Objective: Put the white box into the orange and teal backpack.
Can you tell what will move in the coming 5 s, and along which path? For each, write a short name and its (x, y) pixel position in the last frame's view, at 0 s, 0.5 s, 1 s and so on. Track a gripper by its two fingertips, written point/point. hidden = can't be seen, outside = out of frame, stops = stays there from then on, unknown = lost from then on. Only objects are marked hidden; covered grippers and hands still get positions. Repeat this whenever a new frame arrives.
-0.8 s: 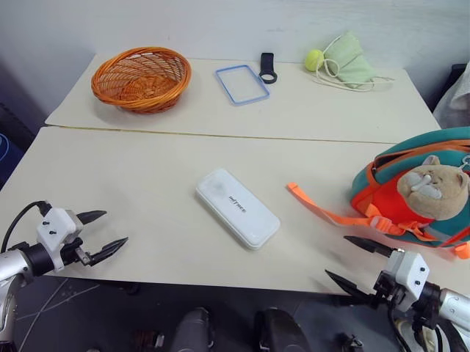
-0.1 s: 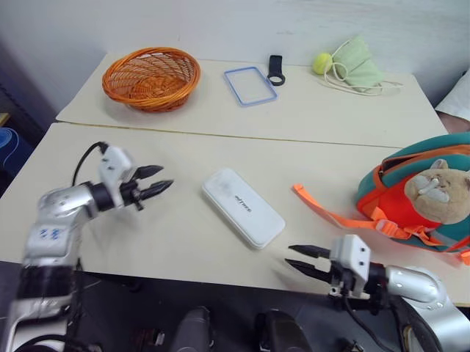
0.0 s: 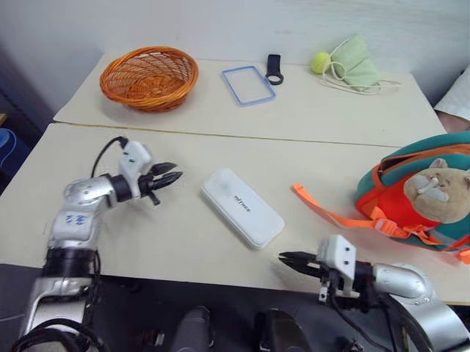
white box: (242, 208) (245, 210) (249, 219) (253, 227) (252, 228) (249, 227) (245, 226) (229, 212) (214, 203) (206, 193) (178, 171)
orange and teal backpack: (424, 192) (424, 192) (424, 192) (424, 192) (424, 192) (424, 192) (424, 192) (424, 192) (423, 190) (419, 183) (388, 169)
tan plush keychain: (438, 193) (438, 193) (438, 193) (438, 193) (438, 193) (438, 193) (438, 193) (438, 193) (434, 191) (411, 171) (336, 143)
left gripper: (177, 165)/(184, 172) (205, 171)/(208, 174) (210, 194)/(210, 196) (185, 219)/(181, 216) (185, 226)/(178, 222) (206, 224)/(199, 224) (227, 222)/(220, 225) (216, 212)/(209, 216) (199, 207)/(193, 211) (192, 197)/(186, 202) (168, 176)/(165, 182)
right gripper: (279, 254)/(278, 258) (277, 246)/(276, 249) (289, 229)/(289, 232) (300, 222)/(300, 224) (298, 223)/(298, 225) (294, 223)/(294, 226) (290, 224)/(290, 227) (348, 241)/(332, 253) (405, 255)/(373, 276) (394, 209)/(387, 209) (327, 192)/(320, 191)

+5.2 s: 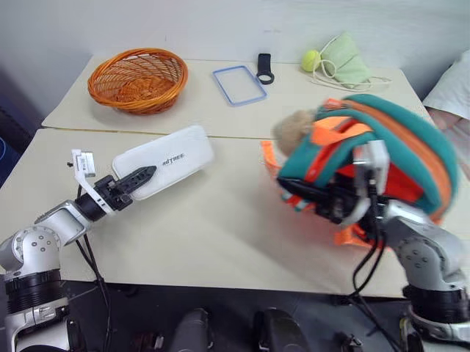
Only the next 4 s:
white box: (164, 162) (137, 158) (191, 152) (261, 153) hidden hidden hidden hidden hidden
orange and teal backpack: (367, 161) (295, 167) (301, 165) (305, 163) (298, 165) (297, 166) (297, 167) (294, 168) (291, 169)
tan plush keychain: (295, 132) (240, 166) (244, 161) (245, 153) (235, 160) (239, 166) (241, 174) (226, 185) (210, 196)
left gripper: (156, 166)/(154, 174) (129, 167)/(127, 175) (180, 156)/(178, 169) (248, 147)/(248, 164) (239, 136)/(237, 167) (224, 142)/(226, 183) (236, 150)/(243, 193) (220, 167)/(228, 197) (204, 184)/(213, 200)
right gripper: (283, 180)/(275, 178) (280, 214)/(273, 214) (282, 213)/(275, 213) (282, 214)/(275, 214) (277, 214)/(271, 214) (276, 212)/(269, 212) (277, 211)/(270, 211) (279, 210)/(273, 210) (281, 209)/(275, 208)

